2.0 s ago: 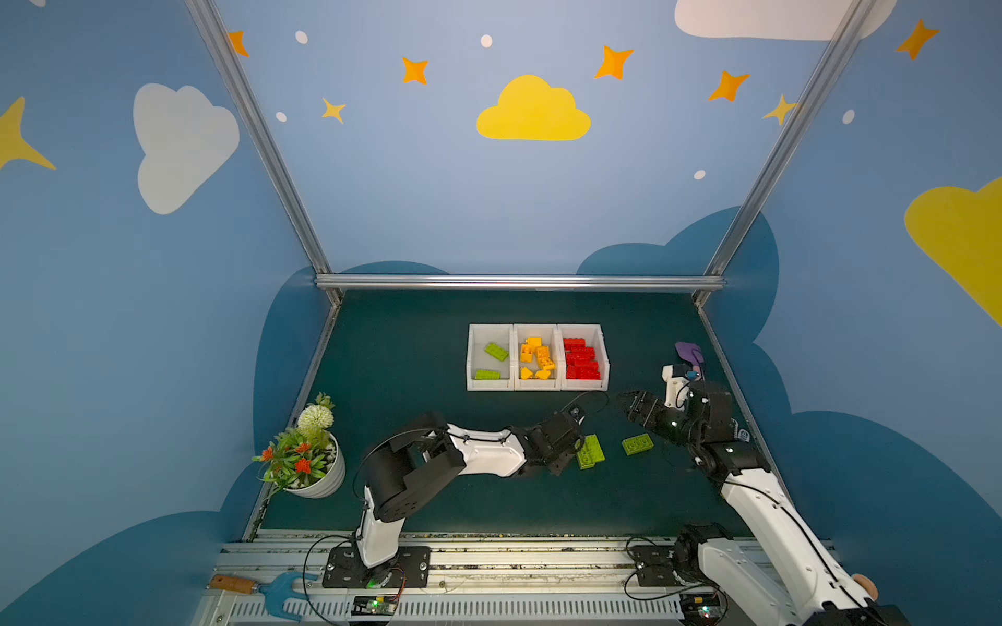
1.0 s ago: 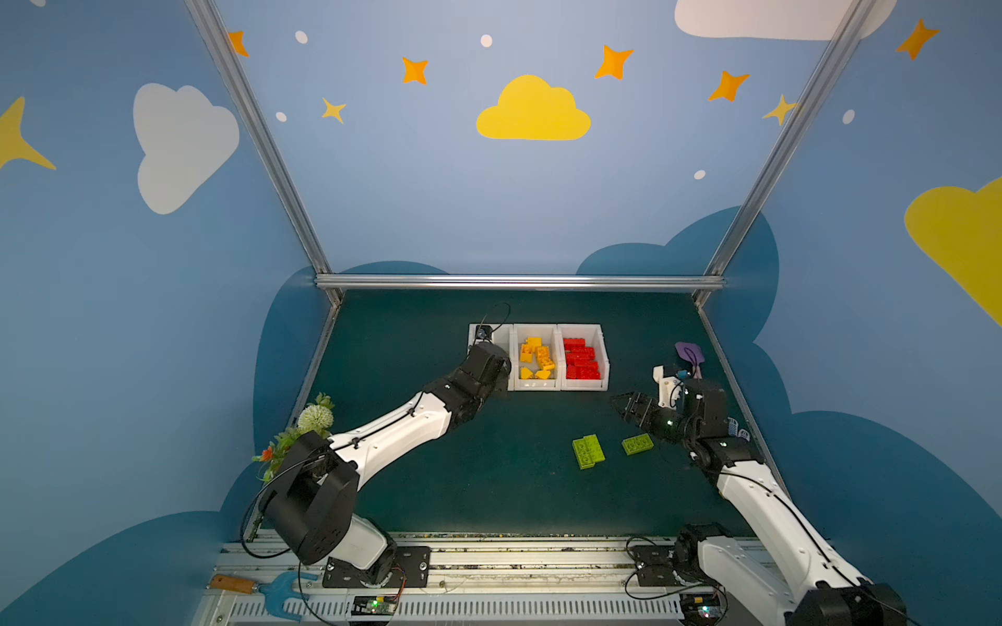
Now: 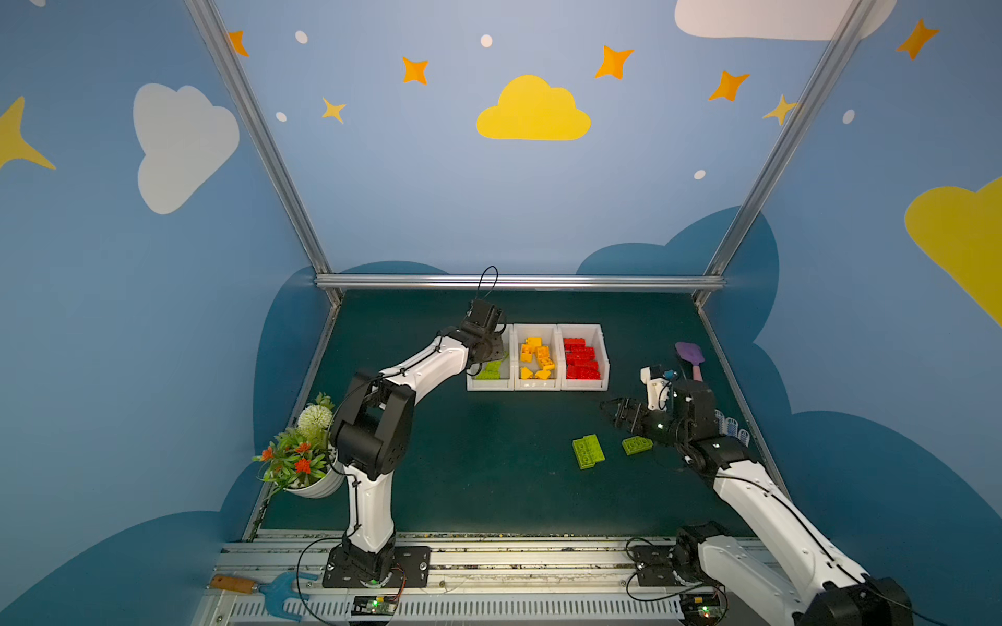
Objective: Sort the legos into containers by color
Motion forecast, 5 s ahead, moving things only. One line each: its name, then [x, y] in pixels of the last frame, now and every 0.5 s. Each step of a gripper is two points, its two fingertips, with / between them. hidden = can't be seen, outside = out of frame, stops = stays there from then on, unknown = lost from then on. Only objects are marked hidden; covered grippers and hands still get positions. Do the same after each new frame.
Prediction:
green lego brick: [584, 454] [584, 454] [584, 454] [584, 454] hidden [582, 454] [570, 438] [555, 418] [540, 398] [508, 354] [496, 349]
left gripper: [496, 358]/[479, 357] [484, 378]/[472, 368] [472, 397]/[466, 378] [463, 415]/[459, 392] [457, 433]/[453, 408] [453, 443]/[448, 418] [450, 444]/[447, 418] [448, 446]/[447, 419] [445, 447]/[446, 419] [446, 456]/[444, 430] [456, 459]/[451, 433]
right gripper: [603, 413]/[604, 401] [598, 434]/[598, 417] [593, 455]/[591, 434] [587, 467]/[583, 444] [579, 464]/[574, 442] [575, 462]/[567, 440] [565, 448]/[557, 425] [552, 430]/[545, 407] [540, 412]/[533, 389] [508, 366]/[503, 343] [496, 344]/[493, 326]

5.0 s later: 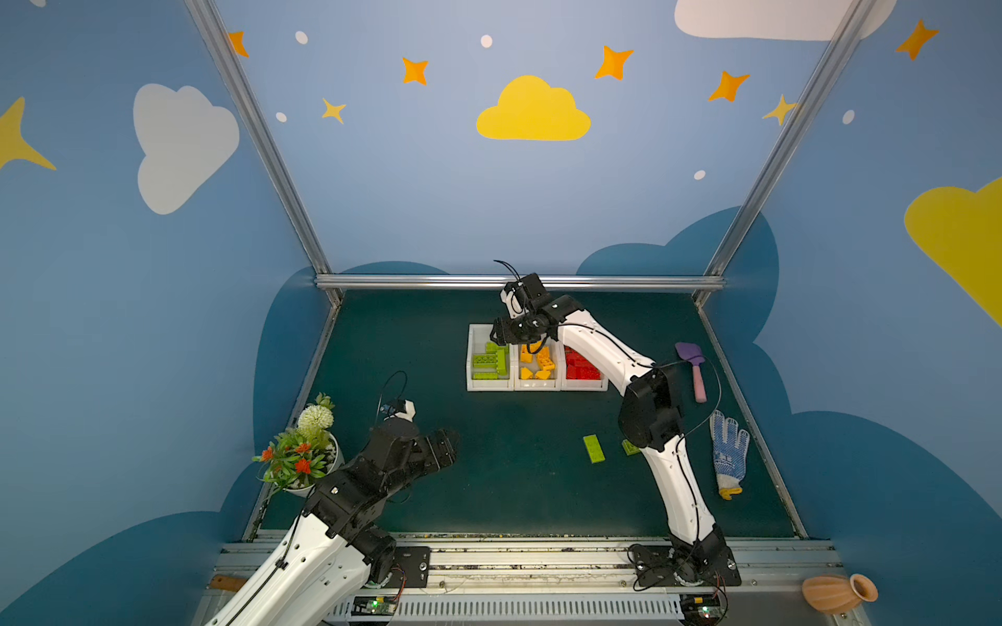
green lego brick: [593, 448] [593, 448] hidden hidden hidden hidden hidden hidden hidden hidden [488, 362]
left gripper: [456, 459]/[451, 434] [505, 460]/[503, 437] [563, 459]/[568, 439] [608, 462]/[625, 445] [609, 462]/[624, 446] [603, 462]/[616, 448] [593, 463]/[605, 449] [582, 462]/[595, 450] [539, 412]/[553, 407] [492, 362]/[506, 357] [482, 355]/[501, 354]
right gripper: [496, 344]/[493, 326] [559, 353]/[556, 332] [610, 377]/[613, 357] [643, 399]/[651, 379] [645, 398]/[653, 378] [649, 396]/[657, 377] [650, 397]/[658, 378] [650, 399]/[658, 380] [643, 396]/[650, 377] [639, 398]/[645, 379] [634, 399]/[640, 379]

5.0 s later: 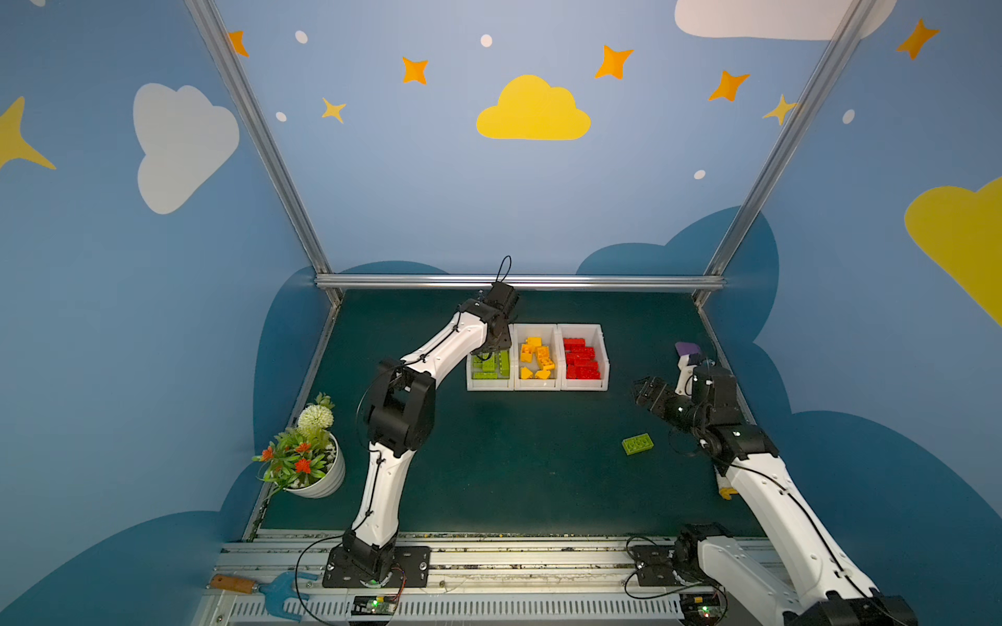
green lego brick: [637, 444] [637, 444] [637, 444] [636, 444] [634, 443] hidden [575, 362] [505, 342] [484, 348] [481, 355] [481, 355]
left gripper: [482, 355]/[501, 354] [501, 360]/[509, 341] [480, 410]/[479, 382] [452, 439]/[453, 407] [434, 455]/[435, 423] [434, 454]/[438, 419] [434, 452]/[437, 419] [435, 452]/[437, 419] [435, 450]/[435, 418] [433, 428]/[432, 402] [430, 413]/[428, 392]
right gripper: [634, 399]/[640, 379] [629, 412]/[634, 391] [621, 443]/[626, 419] [625, 449]/[623, 426] [628, 448]/[614, 426] [619, 438]/[609, 420] [576, 379]/[571, 358] [506, 355]/[506, 336] [490, 347]/[494, 327] [563, 370]/[567, 348] [618, 392]/[620, 369]

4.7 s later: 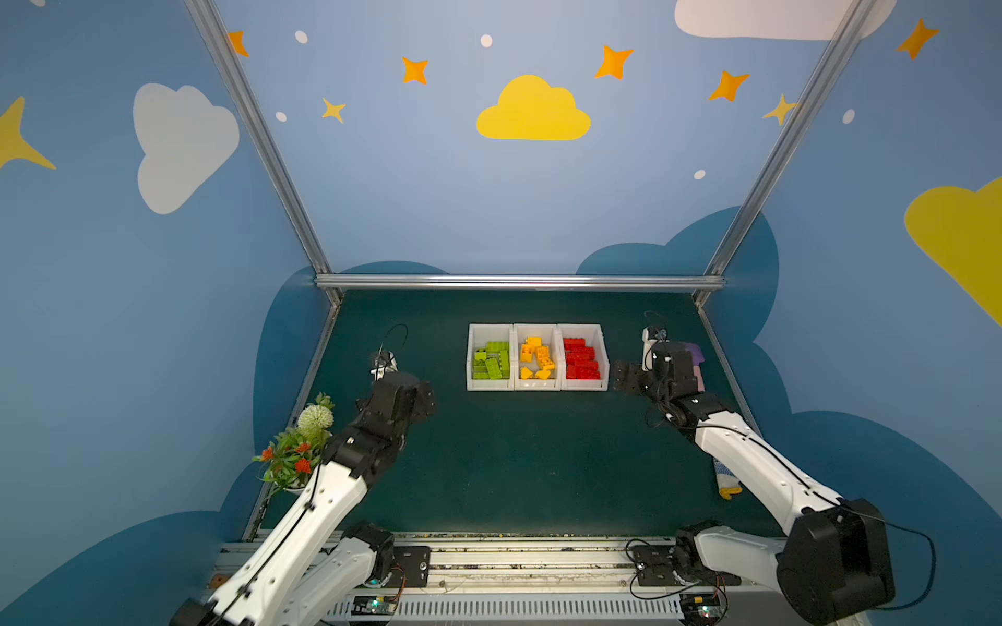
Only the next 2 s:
right gripper: [611, 387]/[614, 363] [623, 395]/[624, 374] [636, 404]/[635, 384] stops

